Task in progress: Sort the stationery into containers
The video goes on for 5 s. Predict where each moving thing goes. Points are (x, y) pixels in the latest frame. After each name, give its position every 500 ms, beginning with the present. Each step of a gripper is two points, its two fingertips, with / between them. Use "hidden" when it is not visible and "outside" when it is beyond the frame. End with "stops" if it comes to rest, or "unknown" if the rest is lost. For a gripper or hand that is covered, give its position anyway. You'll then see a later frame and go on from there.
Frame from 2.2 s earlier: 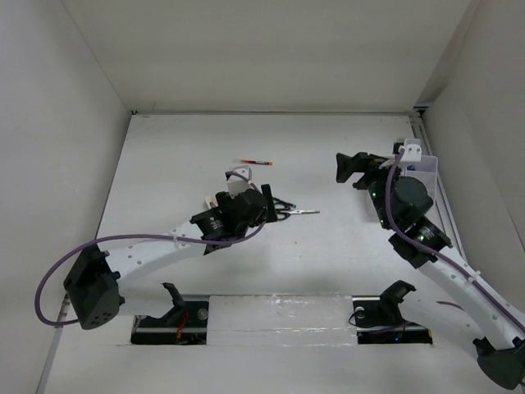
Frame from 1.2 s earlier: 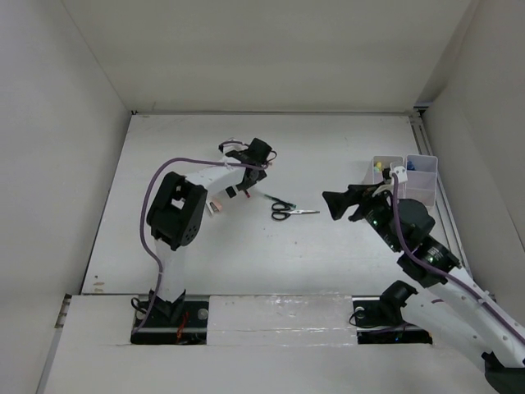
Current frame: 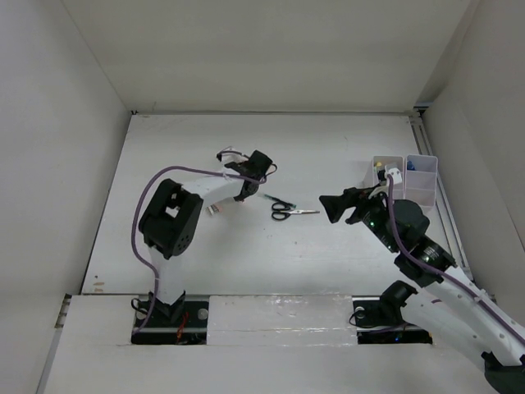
red pen: (239, 186) hidden (292, 183) (300, 191) (314, 185) (351, 163) (376, 160) hidden hidden (422, 176) hidden
robot's left gripper: (239, 193)/(240, 192) (268, 187)/(269, 187) (290, 200)/(291, 200) (296, 206)/(297, 207) (283, 197)/(306, 214) (259, 197)/(287, 207) (242, 210)/(271, 212) (244, 220)/(273, 224) stops
robot's right gripper: (321, 196)/(344, 190) (316, 192)/(336, 185) (294, 191)/(309, 183) (293, 185)/(301, 181) (293, 179)/(295, 178) (338, 152)/(341, 152) (394, 152)/(397, 153) (439, 155)/(442, 157) (440, 165)/(442, 168) (435, 163)/(437, 165) (429, 158)/(439, 168)

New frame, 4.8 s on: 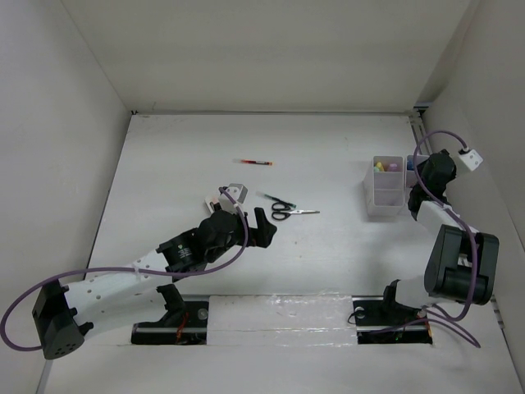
green pen: (277, 199) (277, 199) (277, 199) (277, 199) (277, 199) (277, 199) (277, 199) (277, 202) (275, 196) (290, 182) (310, 189)
robot's left gripper: (248, 222)/(275, 227) (247, 221)/(275, 226) (247, 211)/(276, 206) (262, 203)/(285, 185) (269, 208)/(285, 188) (266, 206)/(278, 189) (269, 202)/(273, 196) (271, 200)/(272, 199) (271, 191)/(272, 191) (286, 165)/(288, 165) (312, 185)/(313, 185)
robot's right gripper: (432, 160)/(439, 168) (422, 144)/(442, 165) (379, 123)/(407, 136) (357, 168)/(382, 173) (342, 184)/(363, 182) (338, 193)/(356, 190) (340, 193)/(358, 190) (341, 196)/(358, 191) (341, 197)/(358, 193) (341, 188)/(359, 187) (324, 180)/(343, 178)

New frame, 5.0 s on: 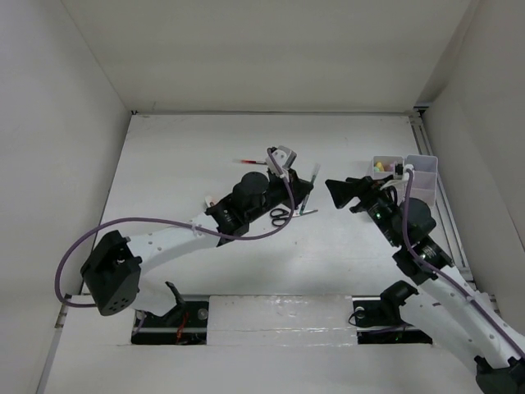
green pen: (310, 189) (314, 195) (343, 180) (373, 164) (416, 166) (425, 167) (424, 176) hidden hidden hidden hidden
robot's left gripper: (310, 183)/(312, 184) (316, 190)/(317, 191) (305, 182)/(326, 199) (280, 194)/(306, 205) (271, 214)/(295, 225) (265, 219)/(287, 232) (265, 220)/(287, 234) (257, 218)/(281, 228) (250, 204)/(277, 203) (243, 178)/(266, 160) (260, 177)/(271, 152)
robot's right gripper: (327, 180)/(346, 178) (313, 179)/(328, 176) (313, 178)/(315, 177) (376, 147)/(380, 148) (427, 153)/(430, 155) (442, 143)/(445, 145) (443, 151)/(446, 153) (437, 149)/(449, 160) (413, 114)/(440, 130) (376, 123)/(405, 129) (341, 154)/(368, 151)

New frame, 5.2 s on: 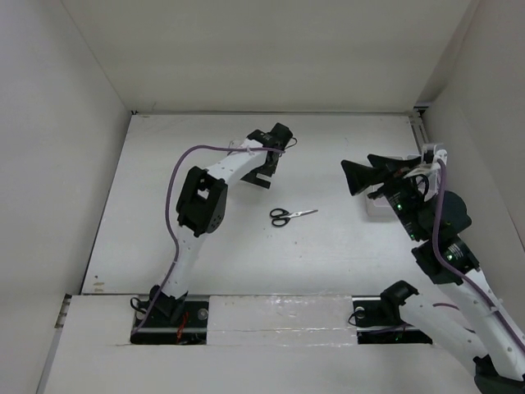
orange pen: hidden hidden hidden (254, 157) (253, 156) (249, 154) (244, 155) (229, 163) (226, 162) stops
robot's left gripper: (264, 183)/(271, 160) (262, 182)/(268, 159) (258, 171)/(261, 147) (256, 162)/(258, 151) (256, 159)/(257, 153) (251, 157)/(252, 152) (244, 160)/(245, 155) (219, 177)/(223, 166) (216, 176)/(219, 167) (213, 174)/(216, 165) (213, 168)/(216, 159)
robot's right gripper: (342, 160)/(367, 154) (333, 182)/(356, 173) (327, 193)/(346, 183) (333, 191)/(352, 180) (346, 193)/(366, 180) (347, 197)/(366, 182) (349, 197)/(368, 182) (348, 198)/(367, 182) (348, 199)/(367, 183) (346, 199)/(365, 184) (343, 198)/(362, 184)

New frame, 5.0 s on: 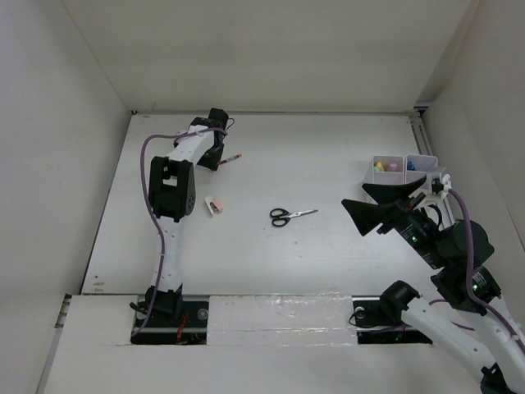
orange pen: (224, 161) (223, 160) (225, 162) (235, 167) (271, 164) (278, 179) (283, 189) (284, 190) (285, 190) (329, 163) (415, 150)
robot's left gripper: (213, 169)/(216, 160) (216, 166)/(218, 160) (218, 161)/(219, 160) (230, 163)/(231, 162) (277, 152)/(278, 152) (277, 175)/(278, 175) (284, 181)/(284, 181) (286, 184)/(287, 184) (286, 183)/(287, 184) (259, 174)/(284, 178) (245, 201)/(270, 202)
robot's right gripper: (343, 198)/(362, 184) (342, 199)/(362, 184) (345, 201)/(363, 185) (327, 195)/(347, 183) (300, 199)/(321, 187) (308, 178)/(326, 171) (291, 174)/(305, 167) (281, 176)/(292, 169) (278, 173)/(279, 172) (334, 137)/(337, 137) (434, 129)/(437, 131)

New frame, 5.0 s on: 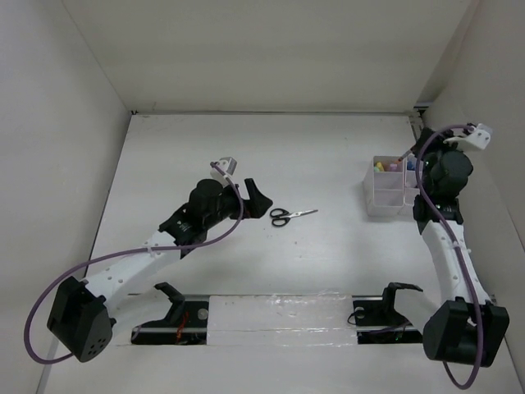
orange pen: (413, 149) (430, 166) (432, 177) (429, 180) (427, 183) hidden (428, 186) stops
pink and white mini stapler: hidden hidden hidden hidden hidden hidden hidden (213, 205) (213, 205) hidden (282, 193)
robot's left gripper: (247, 200)/(271, 201) (247, 201)/(270, 203) (254, 204)/(276, 207) (255, 206)/(276, 209) (252, 206)/(274, 208) (225, 209)/(251, 199) (199, 204)/(222, 185) (207, 207)/(226, 193) (211, 206)/(215, 203) (221, 201)/(226, 199) (246, 182)/(250, 183)
robot's right gripper: (426, 127)/(429, 129) (445, 145)/(448, 147) (455, 155)/(458, 157) (445, 154)/(450, 159) (431, 142)/(453, 160) (369, 129)/(398, 138) (310, 181)/(337, 178) (304, 189)/(329, 184) (301, 191)/(326, 186) (313, 185)/(337, 181) (331, 192)/(355, 189)

